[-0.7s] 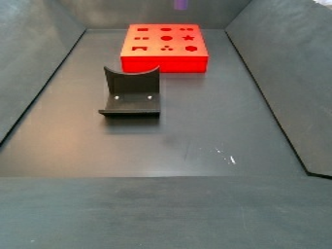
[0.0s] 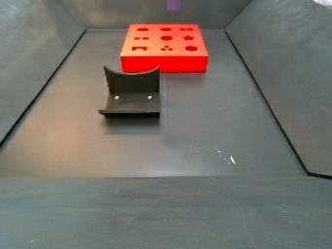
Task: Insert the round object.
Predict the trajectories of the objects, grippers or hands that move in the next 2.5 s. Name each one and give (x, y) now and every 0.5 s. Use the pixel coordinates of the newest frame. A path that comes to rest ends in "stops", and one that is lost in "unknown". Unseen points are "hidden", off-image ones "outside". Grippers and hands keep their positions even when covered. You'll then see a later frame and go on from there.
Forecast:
purple round peg: (174, 5) (169, 11) (167, 16) (167, 19) stops

